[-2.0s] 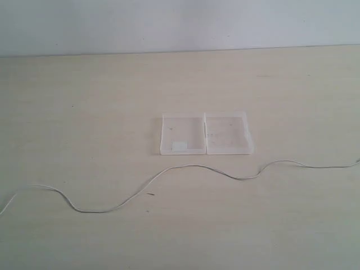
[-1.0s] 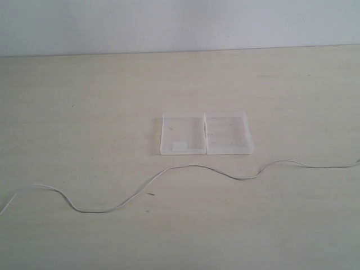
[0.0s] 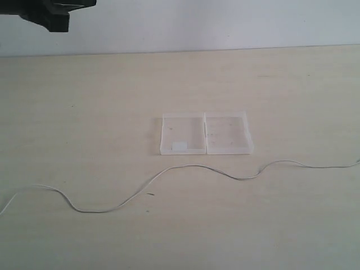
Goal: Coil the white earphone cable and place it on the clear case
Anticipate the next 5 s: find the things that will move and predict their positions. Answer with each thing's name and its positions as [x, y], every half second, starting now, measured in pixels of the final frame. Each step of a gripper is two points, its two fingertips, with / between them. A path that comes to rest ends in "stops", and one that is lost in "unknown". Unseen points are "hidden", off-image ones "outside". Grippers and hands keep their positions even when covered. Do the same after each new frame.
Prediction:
left gripper: outside [58, 37]/[52, 29] [141, 92]/[137, 84] [244, 168]/[241, 157] [273, 174]/[267, 160] [277, 174]/[270, 159] [272, 178]/[265, 161] [270, 175]/[263, 159] [268, 174]/[261, 161] [264, 171]/[260, 166] [265, 170]/[263, 167]

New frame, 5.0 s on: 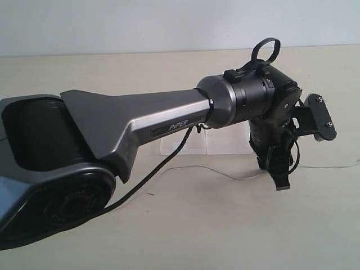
white earphone cable: [171, 170] [178, 157] [185, 144] [199, 129] [218, 111] [181, 109] [133, 116] [225, 102] [202, 113] [246, 129] [233, 132]
left gripper: [265, 170]/[263, 167] [276, 123]/[274, 120] [287, 77]/[284, 73] [296, 39]/[293, 35] outside outside outside outside outside outside outside

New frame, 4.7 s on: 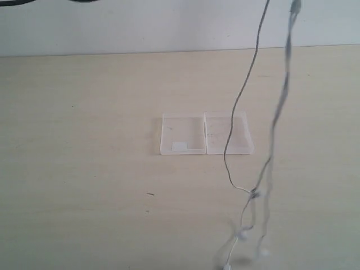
white earphone cable: [263, 135] [212, 130] [189, 128] [258, 128] [234, 122] [218, 130] [229, 125] [227, 124] stops
right gripper: outside outside outside outside outside outside outside [265, 105]/[305, 79] [241, 124]/[287, 86] [234, 132]/[281, 93] [211, 128]/[258, 91]

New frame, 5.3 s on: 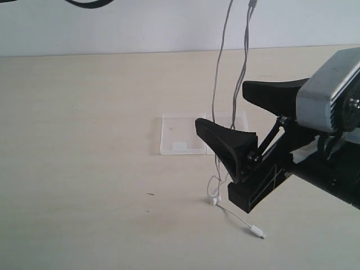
white earphone cable: [228, 121] [226, 121] [231, 121] [219, 121] [231, 121] [225, 114] [208, 109] [194, 112] [216, 141] [255, 147] [262, 127]
left gripper: outside outside outside outside outside outside outside outside [118, 10]/[110, 0] [119, 8]/[108, 0] [123, 25]/[108, 13]
right gripper: [197, 126]/[244, 90] [194, 127]/[232, 98] [191, 121]/[226, 96] [188, 131]/[222, 106] [203, 119]/[208, 115] [205, 129]/[210, 125] [198, 131]/[203, 127] [185, 121]/[189, 116] [204, 96]/[208, 91] [236, 73]/[240, 68] [244, 56]/[248, 50]

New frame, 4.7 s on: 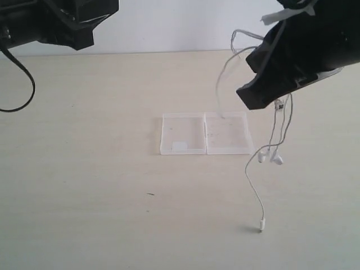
white earphone cable: [264, 127] [260, 127] [254, 116] [240, 79] [217, 89] [216, 84] [211, 81] [208, 79] [208, 81] stops
left gripper: [118, 6]/[106, 0] [127, 38]/[110, 22] [136, 62]/[114, 36] [143, 67]/[119, 25] [162, 107]/[138, 54] [167, 105]/[140, 53] [192, 114]/[154, 60] [210, 117]/[165, 64] [215, 110]/[169, 63] [221, 104]/[173, 62] [237, 101]/[188, 61]
right gripper: [247, 61]/[251, 56] [243, 52]/[247, 47] [239, 45]/[243, 39] outside outside outside outside outside outside outside outside

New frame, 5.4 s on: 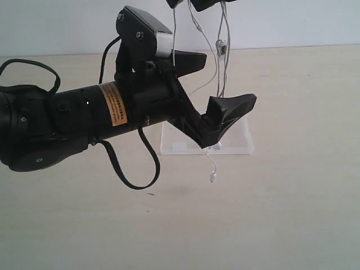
white earphone cable: [208, 82] [207, 79] [204, 76] [202, 73] [203, 70] [217, 70] [223, 70] [225, 76] [223, 76] [216, 69] [208, 62]
left gripper: [255, 101]/[205, 61] [256, 82]/[204, 48] [243, 70]/[208, 47] [230, 59]/[212, 46] [219, 50]/[216, 45] [220, 51]/[216, 47] [221, 53]/[217, 48] [220, 51]/[216, 47] [217, 50]/[214, 46] [211, 45]/[207, 40] [204, 39]/[201, 34]
right gripper: outside outside outside outside [238, 29]/[242, 24] [249, 77]/[253, 72] [261, 89]/[265, 83] [261, 106]/[266, 101] [258, 113]/[265, 107] [249, 134]/[266, 121] [240, 155]/[267, 136]

